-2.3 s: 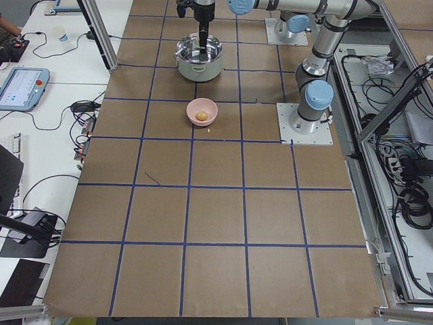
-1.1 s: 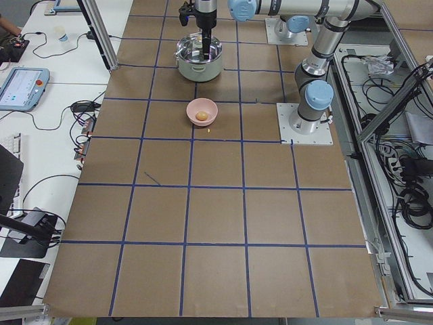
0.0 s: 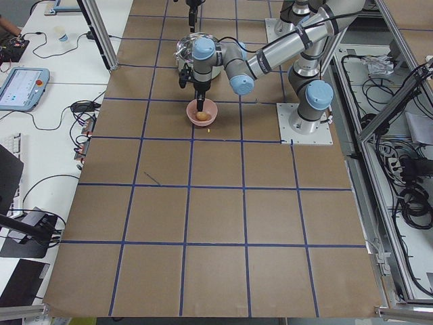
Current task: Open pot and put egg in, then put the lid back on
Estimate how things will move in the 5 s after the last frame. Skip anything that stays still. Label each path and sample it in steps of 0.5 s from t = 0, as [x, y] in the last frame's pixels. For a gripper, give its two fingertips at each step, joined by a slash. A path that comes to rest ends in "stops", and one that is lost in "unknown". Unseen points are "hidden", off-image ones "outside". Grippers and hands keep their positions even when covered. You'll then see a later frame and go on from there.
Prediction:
robot's left gripper: [200, 111]/[202, 97] [204, 115]/[205, 101] [204, 117]/[205, 103] [203, 119]/[205, 105] [204, 118]/[204, 104] [204, 118]/[204, 105] [203, 119]/[203, 106] [202, 120]/[202, 108] [202, 120]/[202, 110] stops
robot's right gripper: [192, 33]/[194, 24] [196, 45]/[198, 35] [197, 49]/[199, 39] [197, 48]/[199, 41] [198, 47]/[198, 41] [196, 34]/[197, 28] [200, 1]/outside outside outside stops

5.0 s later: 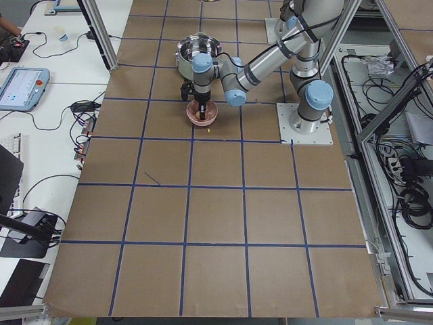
brown egg: [201, 115] [196, 97] [191, 80] [188, 64] [190, 60] [193, 56] [195, 59] [196, 61] hidden hidden hidden
robot's left gripper: [202, 119]/[202, 112] [198, 114]/[198, 108] [191, 96]/[191, 89] [189, 64]/[190, 57] [193, 51]/[194, 45] [193, 58]/[194, 53] [194, 63]/[195, 58] [195, 65]/[196, 60] [192, 58]/[194, 47] [192, 54]/[193, 42] [204, 57]/[203, 43]
robot's right gripper: outside outside outside outside outside outside outside outside outside outside [194, 16]/[194, 11]

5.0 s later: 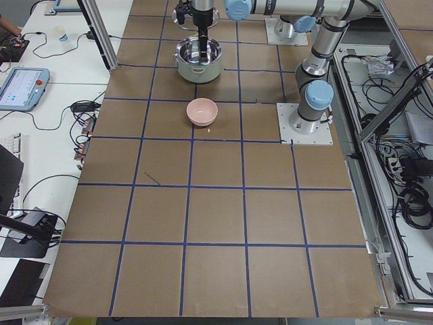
glass pot lid: [196, 17] [197, 33] [198, 45] stops
robot's left gripper: [203, 57]/[202, 44] [206, 51]/[205, 38] [205, 50]/[204, 36] [208, 52]/[207, 38] stops
robot's right gripper: [195, 14]/[195, 8] [193, 37]/[194, 32] [196, 44]/[197, 39] [194, 47]/[195, 41] stops

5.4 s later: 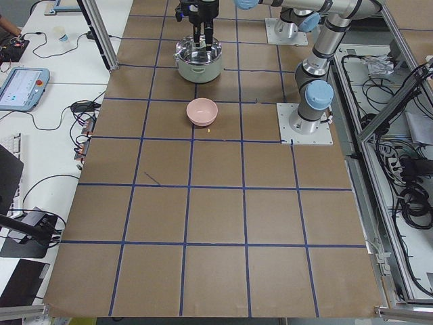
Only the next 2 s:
robot's right gripper: [197, 47]/[198, 42] [197, 48]/[198, 42] [196, 46]/[198, 37] [200, 22]/[202, 12] outside

